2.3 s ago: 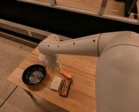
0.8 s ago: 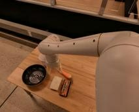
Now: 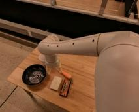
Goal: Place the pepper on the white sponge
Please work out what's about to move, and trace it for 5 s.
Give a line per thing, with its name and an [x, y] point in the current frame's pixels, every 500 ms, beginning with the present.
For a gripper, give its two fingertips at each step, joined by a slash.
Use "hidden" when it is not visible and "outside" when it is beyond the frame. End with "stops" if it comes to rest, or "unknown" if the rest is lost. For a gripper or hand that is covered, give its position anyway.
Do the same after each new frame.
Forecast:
robot's right gripper: [48, 73]/[62, 72] [48, 76]/[60, 69] [49, 76]/[58, 66] [50, 74]/[59, 65] [62, 66]/[73, 61] [64, 72]/[73, 64] [65, 73]/[74, 64] [65, 73]/[74, 64] [67, 76]/[76, 67] [68, 78]/[77, 70] [54, 76]/[61, 70]

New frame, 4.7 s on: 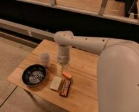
robot's right gripper: [60, 78]/[69, 71] [57, 76]/[63, 70] [72, 75]/[72, 66] [67, 81]/[67, 70] [65, 83]/[65, 73] [63, 81]/[63, 72] [61, 76]/[60, 67] [62, 74]/[61, 66] [61, 73]/[60, 64] [61, 70]/[58, 60] [64, 73]/[61, 63]

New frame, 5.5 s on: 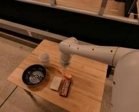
orange carrot-shaped pepper: [65, 74] [65, 74] [65, 74] [66, 74] [68, 73] [67, 72] [66, 70] [65, 72] [63, 74] [59, 76] [55, 79]
robot's right gripper: [63, 77]/[60, 66] [64, 77]/[61, 67] [64, 78]/[62, 68] [64, 80]/[61, 70] [62, 77]/[61, 74] [62, 74]/[62, 73] [60, 72]/[60, 71] [60, 74]/[59, 74] [57, 77]/[57, 76] [54, 81]/[54, 80] [50, 84]/[49, 83]

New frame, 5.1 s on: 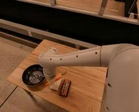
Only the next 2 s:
orange carrot-shaped pepper: [55, 79] [57, 76] [58, 75] [58, 77] [58, 78]
robot's right gripper: [49, 84]/[49, 83] [52, 80]/[52, 80] [53, 79]/[52, 78] [54, 80]/[53, 79] [53, 82]/[53, 81]

